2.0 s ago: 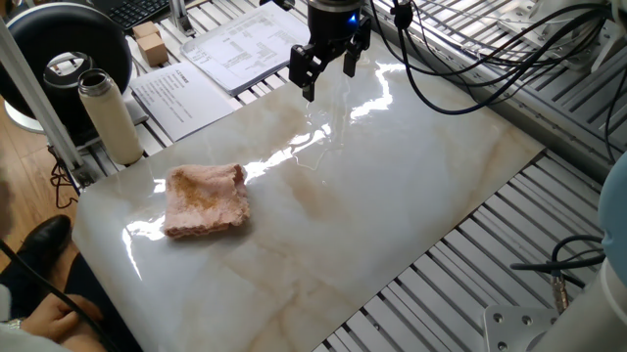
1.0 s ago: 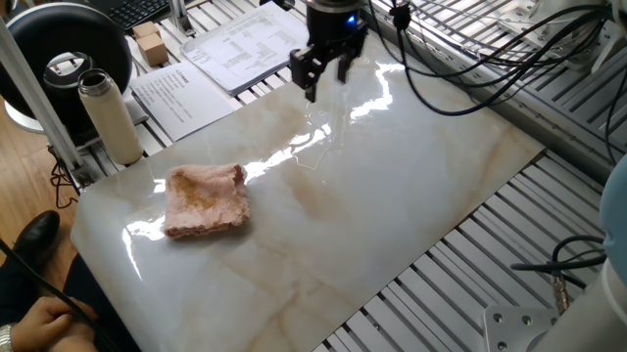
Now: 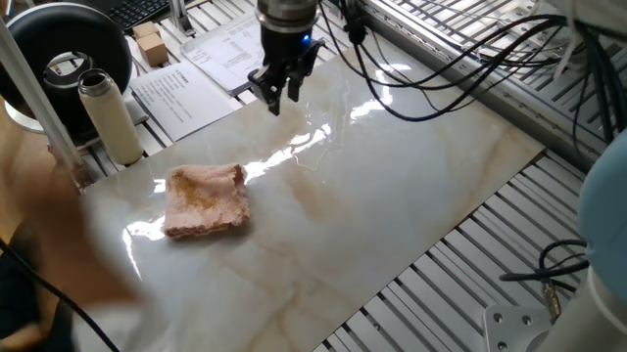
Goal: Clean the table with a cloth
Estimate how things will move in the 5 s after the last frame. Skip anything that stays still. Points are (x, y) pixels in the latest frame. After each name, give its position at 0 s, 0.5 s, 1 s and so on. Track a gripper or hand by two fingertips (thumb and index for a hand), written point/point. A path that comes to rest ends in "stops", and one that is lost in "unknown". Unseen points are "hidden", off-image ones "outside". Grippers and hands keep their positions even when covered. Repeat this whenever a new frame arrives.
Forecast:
human hand on the right: (14, 186)/(35, 152) (84, 233)/(98, 208) (130, 281)/(140, 262) (138, 296)/(153, 273) (137, 296)/(152, 274) (107, 247)/(122, 222) (55, 57)/(71, 22) outside outside outside outside
gripper: (272, 113)/(291, 99) (244, 131)/(268, 115) (236, 134)/(261, 119) (228, 140)/(253, 124) (221, 149)/(249, 132) (214, 154)/(245, 136) (196, 159)/(229, 141) (189, 160)/(223, 141) (186, 167)/(222, 147) (186, 171)/(223, 150) (190, 183)/(225, 161)

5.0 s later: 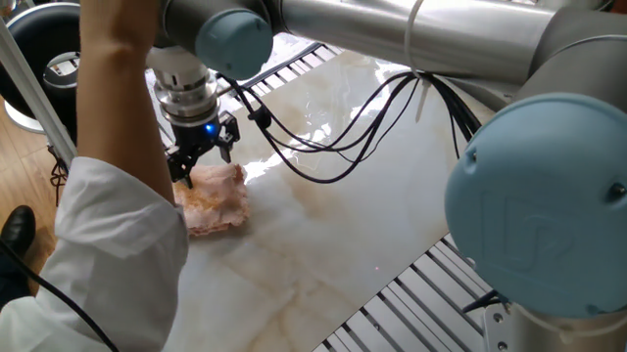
pink cloth: (207, 200) (207, 200) (210, 198) (216, 193) (221, 189) (228, 186) (236, 183) (245, 180) (269, 168) (286, 158) (300, 145)
gripper: (190, 183)/(225, 161) (188, 190)/(221, 166) (180, 199)/(210, 177) (202, 184)/(203, 184) (215, 175)/(215, 175) (204, 179)/(204, 179) (220, 174)/(220, 173) (229, 172)/(229, 172) (249, 163)/(250, 163) (269, 151)/(269, 151) (281, 139)/(281, 138)

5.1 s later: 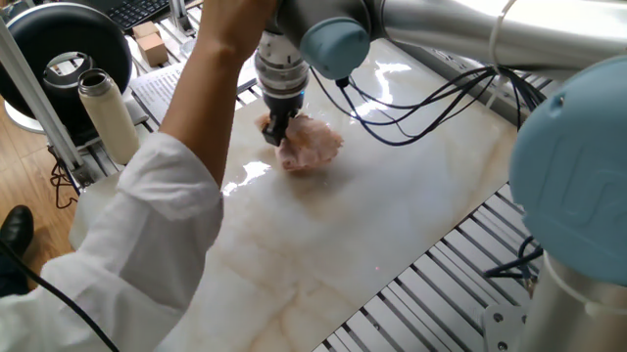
pink cloth: (303, 142) (313, 133) (324, 124) (333, 121) (338, 121) (341, 121) (334, 114) (325, 104) (316, 96) (307, 94) (304, 96)
human hand on the right: outside outside (136, 233)/(152, 223) (121, 245)/(134, 234) (115, 250)/(127, 239) stops
gripper: (286, 136)/(286, 135) (293, 132)/(293, 132) (308, 118)/(309, 117) (320, 113)/(320, 112) (314, 114)/(314, 114) (322, 114)/(322, 113) (320, 117)/(320, 116) (305, 99)/(306, 99) (297, 91)/(297, 90) (288, 90)/(288, 90) (287, 91)/(287, 91)

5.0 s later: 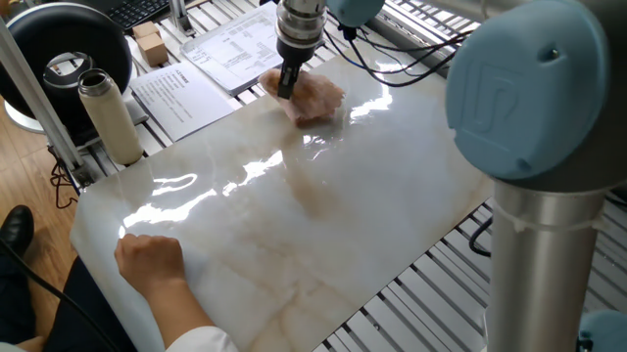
pink cloth: (304, 96) (307, 94) (309, 92) (310, 92) (317, 102) (318, 109) (313, 98) (308, 96) (311, 105) (316, 113) (316, 122)
gripper: (286, 92)/(286, 92) (288, 91)/(289, 91) (294, 88)/(294, 88) (290, 93)/(290, 92) (297, 103)/(297, 103) (300, 113)/(301, 112) (294, 98)/(294, 97) (289, 97)/(289, 96) (290, 106)/(290, 105) (297, 115)/(298, 114) (297, 127)/(297, 126)

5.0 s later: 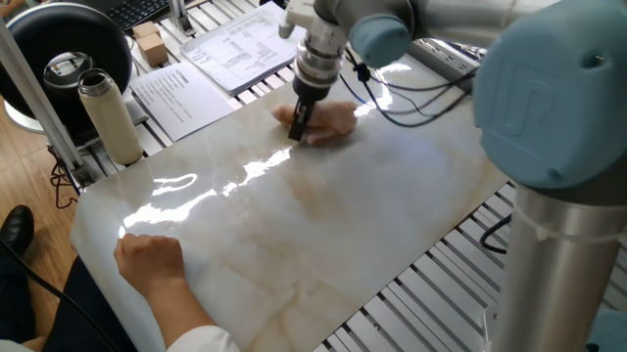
pink cloth: (316, 122) (322, 135) (325, 146) (326, 155) (329, 164) (331, 158) (334, 152) (345, 146) (362, 144) (350, 154) (316, 163)
gripper: (297, 130)/(297, 129) (303, 149)/(303, 149) (305, 153)/(305, 152) (301, 172)/(301, 172) (305, 174)/(305, 174) (310, 156)/(311, 155) (310, 153)/(310, 153) (321, 144)/(322, 143) (343, 143)/(343, 143) (323, 158)/(323, 158) (296, 166)/(296, 166)

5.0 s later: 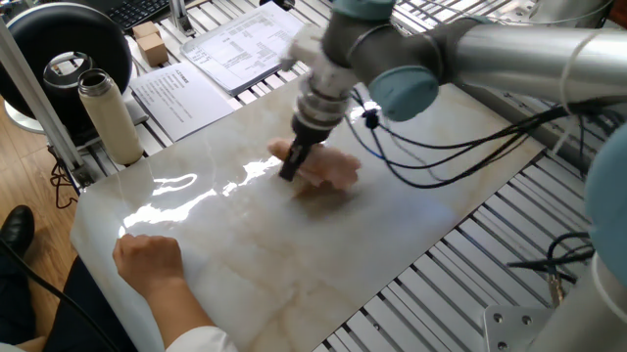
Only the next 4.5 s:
pink cloth: (316, 163) (320, 155) (350, 139) (359, 150) (350, 159) (341, 149) (350, 132) stops
human hand on the right: (116, 248)/(127, 237) (100, 248)/(117, 237) (209, 196)/(246, 165) (120, 232)/(133, 206) (60, 315)/(72, 280) (65, 317)/(72, 290) (67, 317)/(72, 291) stops
gripper: (295, 167)/(295, 166) (300, 152)/(300, 152) (331, 137)/(331, 136) (337, 152)/(337, 152) (325, 165)/(325, 165) (317, 146)/(317, 146) (331, 138)/(332, 110) (342, 129)/(340, 97) (355, 119)/(350, 86) (349, 101)/(348, 100)

